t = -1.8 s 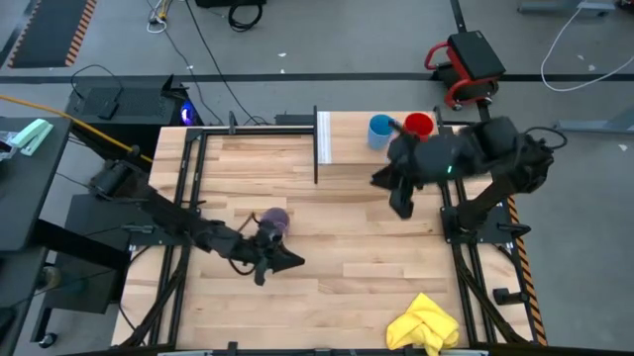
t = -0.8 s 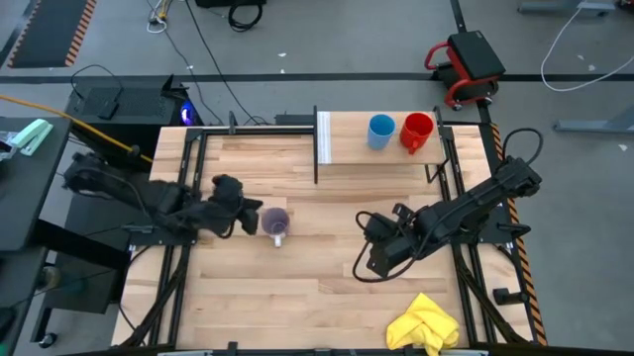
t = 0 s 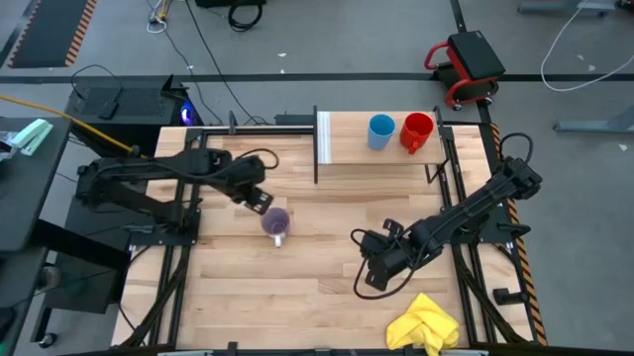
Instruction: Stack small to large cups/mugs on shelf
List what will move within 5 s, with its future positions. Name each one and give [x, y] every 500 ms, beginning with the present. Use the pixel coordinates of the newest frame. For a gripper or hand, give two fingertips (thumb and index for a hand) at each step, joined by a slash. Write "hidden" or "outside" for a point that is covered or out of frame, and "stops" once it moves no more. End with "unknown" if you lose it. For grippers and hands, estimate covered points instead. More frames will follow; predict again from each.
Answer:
purple mug: [275, 223] [275, 223] [275, 223] [275, 223] [277, 223] [283, 222] [290, 209] [299, 180] [308, 160] [313, 146] [323, 141]
robot's left gripper: [258, 200]/[262, 203] [264, 208]/[270, 212] [265, 212]/[271, 215] [269, 210]/[274, 213] [269, 211]/[273, 214] [271, 214]/[272, 215] [285, 205]/[286, 206] [283, 167]/[284, 167] [301, 146]/[301, 146] [302, 137]/[302, 138] [311, 131]/[312, 132]
robot's right gripper: [367, 259]/[369, 254] [362, 266]/[363, 261] [359, 264]/[361, 259] [359, 264]/[360, 259] [358, 264]/[360, 259] [358, 264]/[360, 260] [361, 267]/[361, 265] [371, 249]/[371, 249] [383, 240]/[383, 240] [380, 227]/[381, 227] [368, 183]/[368, 183]

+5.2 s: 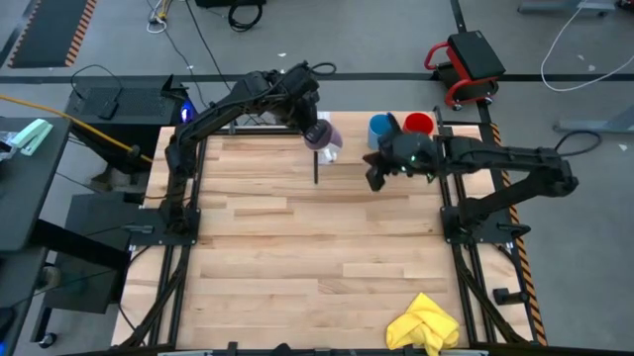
robot's left gripper: [314, 128]/[314, 128] [318, 127]/[318, 128] [320, 127]/[321, 127] [320, 127]/[321, 128] [321, 128]/[321, 128] [320, 130]/[321, 130] [324, 133]/[325, 134] [326, 131]/[327, 132] [328, 129]/[330, 131] stops
robot's right gripper: [364, 159]/[364, 159] [340, 162]/[342, 160] [338, 160]/[340, 157] [338, 157]/[339, 155] [335, 157]/[336, 155] [330, 159]/[331, 157] [331, 159]/[333, 157] [337, 154]/[339, 152] stops

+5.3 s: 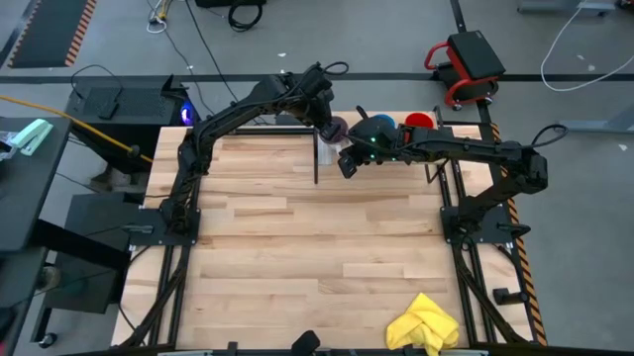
robot's left gripper: [329, 127]/[334, 131] [330, 125]/[336, 130] [331, 125]/[338, 130] [331, 122]/[337, 127] [329, 117]/[337, 123] [327, 114]/[335, 120] [327, 115]/[335, 120] [327, 115]/[335, 120] [321, 107]/[329, 113] [318, 119]/[325, 125] [318, 139]/[324, 146]
robot's right gripper: [340, 150]/[342, 149] [342, 151]/[345, 149] [342, 149]/[344, 147] [341, 149]/[344, 148] [342, 148]/[344, 147] [342, 148]/[344, 146] [342, 146]/[344, 145] [342, 148]/[344, 146] [357, 135]/[359, 133] [397, 157]/[398, 154] [411, 176]/[411, 173]

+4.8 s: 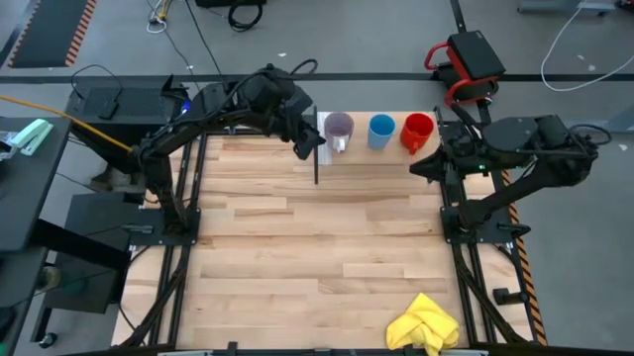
robot's left gripper: [319, 133]/[326, 140] [306, 148]/[312, 157] [286, 156]/[292, 167] [285, 179]/[289, 193] [304, 187]/[310, 201] [344, 192]/[349, 206] [367, 190]/[369, 204] [386, 177]/[387, 190] [306, 124]/[307, 138] [234, 115]/[240, 127] [213, 118]/[218, 127]
robot's right gripper: [410, 170]/[410, 167] [416, 177]/[416, 174] [426, 169]/[425, 166] [415, 187]/[414, 183] [418, 200]/[416, 196] [425, 195]/[424, 192] stops

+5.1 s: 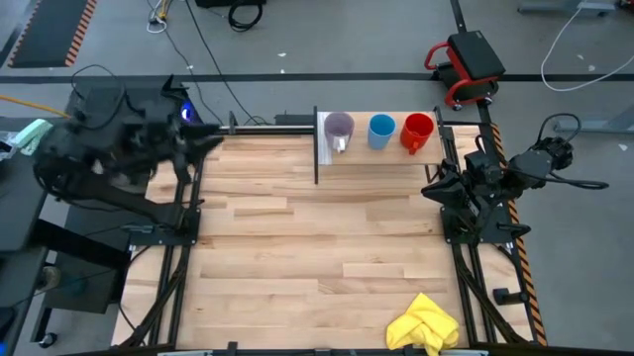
robot's left gripper: [223, 127]/[227, 137] [244, 166]/[242, 176] [237, 171]/[234, 182] [244, 180]/[240, 190] [247, 187]/[243, 197] [244, 186]/[240, 197] [232, 183]/[229, 193] [232, 186]/[228, 196] [243, 200]/[243, 209] stops
robot's right gripper: [424, 194]/[422, 191] [426, 191]/[424, 189] [449, 179]/[446, 177] [444, 183]/[441, 181] [434, 197]/[431, 195] [437, 193]/[434, 191] [438, 191]/[435, 189] [427, 202]/[424, 199] [407, 216]/[406, 213] [398, 224]/[397, 221] [398, 224]/[397, 221]

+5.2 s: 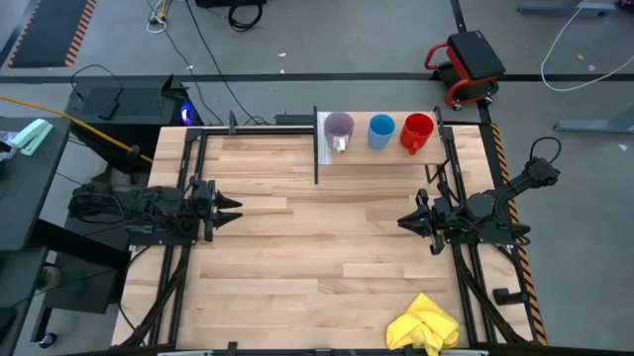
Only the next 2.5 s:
human hand: outside outside [4, 322]/[13, 329] [2, 324]/[9, 321] stops

